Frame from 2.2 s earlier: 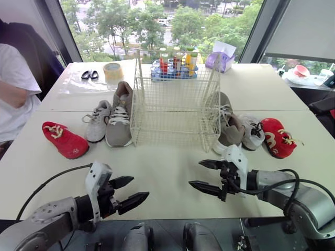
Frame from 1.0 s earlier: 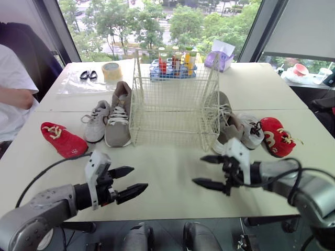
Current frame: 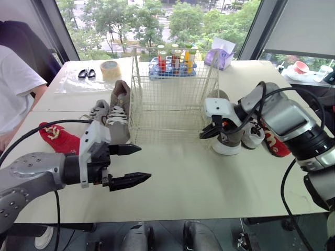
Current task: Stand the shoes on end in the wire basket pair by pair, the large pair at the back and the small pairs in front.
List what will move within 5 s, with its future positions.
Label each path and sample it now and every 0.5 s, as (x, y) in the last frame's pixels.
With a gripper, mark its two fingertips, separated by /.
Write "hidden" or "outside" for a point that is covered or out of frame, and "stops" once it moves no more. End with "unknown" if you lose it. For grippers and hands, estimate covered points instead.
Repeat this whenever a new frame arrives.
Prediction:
large grey-brown sneaker: (224, 123) (219, 122) (217, 121) (217, 122) (219, 122) (222, 123) (220, 123) (218, 123) (231, 97) (263, 29) (220, 29)
white wire basket: (175, 102) (170, 98) (168, 102) (167, 103) (168, 103) (171, 103) (169, 103) stops
left gripper: (142, 149)/(152, 175) (143, 143)/(153, 168) (144, 145)/(153, 170) (145, 145)/(153, 169) (149, 144)/(158, 166) (163, 144)/(174, 161) (162, 148)/(173, 166) (161, 152)/(172, 171) (159, 143)/(171, 161) (157, 121)/(167, 133) (134, 88)/(143, 94)
right gripper: (202, 131)/(199, 137) (198, 121)/(196, 127) (197, 128)/(196, 133) (196, 119)/(194, 131) (207, 103)/(200, 121) (250, 102)/(228, 106) (242, 113)/(222, 119) (234, 124)/(216, 131) (241, 105)/(236, 107) (276, 44)/(270, 48) (246, 38)/(241, 46)

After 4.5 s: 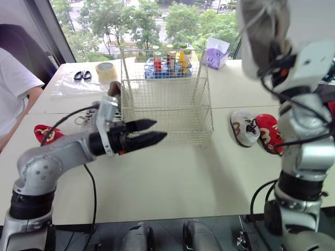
large grey-brown sneaker: (263, 29) (220, 29) (177, 29) (133, 29) (100, 8) (113, 11) (129, 17) (142, 22) (178, 24) (197, 29) (188, 46)
left gripper: (157, 121)/(167, 133) (134, 88)/(143, 94) (111, 54)/(118, 54) (88, 21)/(94, 14) (74, 4)/(80, 3) (97, 18)/(96, 8) (112, 30)/(110, 19) (123, 41)/(121, 29) (121, 84)/(133, 84) (117, 107)/(138, 114) (114, 104)/(134, 110)
right gripper: (276, 44)/(270, 48) (246, 38)/(241, 46) (216, 32)/(212, 44) (186, 26)/(183, 41) (234, 12)/(229, 8) (192, 8)/(188, 0) (178, 6)/(175, 0) (178, 3)/(175, 0) (201, 6)/(198, 8) (210, 16)/(206, 24) (206, 29)/(197, 44)

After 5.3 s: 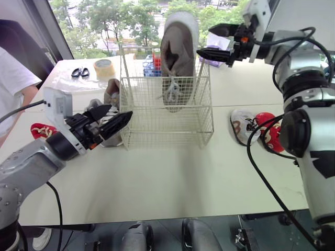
large grey-brown sneaker: (179, 61) (182, 62) (189, 62) (192, 62) (193, 61) (196, 59) (198, 59) (199, 60) (199, 60) (198, 61) (196, 61)
large grey-brown sneaker: (111, 114) (111, 114) (115, 113) (117, 112) (112, 99) (99, 37) (124, 9) (148, 28) (157, 37) (157, 46) (158, 57)
small white sneaker: (245, 127) (245, 127) (249, 129) (251, 130) (251, 130) (252, 130) (253, 130) (252, 129) (251, 129) (250, 128) (248, 128)
small white sneaker: (90, 121) (90, 121) (93, 120) (96, 119) (95, 119) (95, 116) (96, 115) (95, 115) stops
left gripper: (112, 106)/(133, 111) (78, 86)/(100, 87) (88, 85)/(103, 85) (110, 94)/(117, 95) (110, 86)/(113, 88) (81, 39)/(85, 33) outside (144, 26)/(154, 29) (143, 28)/(153, 31) (130, 38)/(146, 47) (117, 57)/(140, 72)
right gripper: (208, 30)/(196, 51) (250, 28)/(236, 52) (227, 78)/(219, 106) (200, 107)/(195, 137) (201, 99)/(192, 129) (206, 91)/(197, 120) (210, 85)/(199, 114) (216, 82)/(202, 111) (217, 81)/(202, 110) (214, 84)/(200, 111) (215, 90)/(202, 114)

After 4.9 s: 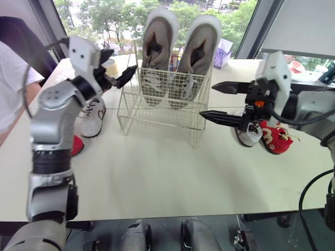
small white sneaker: (248, 128) (248, 129) (248, 130) (248, 132) (222, 89) (195, 46) (175, 27) (165, 44) (154, 29) (147, 11) (149, 18)
left gripper: (114, 50)/(137, 65) (131, 84)/(151, 100) (148, 117)/(164, 134) (165, 151)/(178, 168) (146, 104)/(152, 108) (127, 57)/(126, 48) (119, 32)/(116, 16) (127, 39)/(130, 29) (124, 25)/(124, 17) (118, 14)/(115, 5) (121, 29)/(120, 16)
right gripper: (211, 87)/(199, 113) (228, 104)/(213, 120) (244, 120)/(228, 128) (260, 137)/(242, 135) (232, 97)/(217, 100) (203, 58)/(191, 65) (187, 35)/(174, 50) (190, 37)/(172, 68) (197, 22)/(186, 38) (199, 4)/(197, 0) (191, 3)/(188, 0)

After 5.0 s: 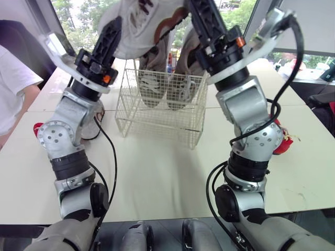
small white sneaker: (149, 18) (143, 14) (152, 19) (165, 27) (161, 28) (155, 22) (219, 43) (200, 74) (193, 95) stops
left gripper: (121, 29)/(120, 16) (116, 20)/(114, 8) (124, 27)/(123, 15) (135, 38)/(136, 26) (134, 45)/(135, 34) (133, 82)/(142, 79) (124, 108)/(140, 114) (127, 113)/(143, 121) (126, 112)/(143, 121) (82, 97)/(104, 103) (62, 92)/(82, 95)
right gripper: (191, 3)/(188, 0) (178, 3)/(175, 0) (182, 4)/(180, 0) (191, 5)/(190, 0) (189, 8)/(188, 0) (193, 0)/(194, 0) (238, 18)/(233, 25) (214, 47)/(208, 62) (203, 67)/(196, 90) (217, 54)/(210, 85) (198, 95)/(199, 131)

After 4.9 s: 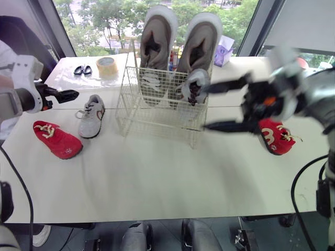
large grey-brown sneaker: (195, 60) (198, 60) (198, 61) (199, 61) (201, 62) (203, 62) (203, 63) (201, 63) (202, 63) (199, 64) (197, 64)
large grey-brown sneaker: (157, 55) (159, 54) (159, 55) (162, 56) (164, 56) (167, 56) (167, 57) (164, 57) (165, 57) (163, 59) (160, 59)
small white sneaker: (194, 95) (196, 95) (195, 95) (197, 96) (199, 96) (200, 96) (201, 96) (199, 96) (200, 97) (198, 97) (196, 97)
small white sneaker: (92, 117) (92, 116) (92, 114) (110, 96) (127, 78) (145, 60) (149, 68) (151, 80) (154, 85) (152, 86) (149, 87)
white wire basket: (163, 96) (165, 95) (165, 95) (168, 96) (170, 96) (172, 96) (172, 96) (170, 96) (171, 96) (169, 97) (167, 97)
left gripper: (58, 90)/(79, 94) (81, 98)/(92, 99) (90, 110)/(92, 113) (105, 94)/(109, 98) (121, 79)/(126, 82) (136, 63)/(143, 67) (140, 69)/(147, 72) (137, 85)/(153, 94) (118, 96)/(140, 108) (146, 134)/(162, 152) (161, 154)/(170, 176)
right gripper: (201, 89)/(202, 126) (185, 116)/(186, 150) (187, 108)/(183, 140) (191, 101)/(185, 132) (195, 95)/(188, 123) (198, 88)/(190, 115) (198, 87)/(189, 113) (197, 89)/(188, 115) (218, 92)/(206, 111) (277, 122)/(253, 125) (304, 149)/(275, 142)

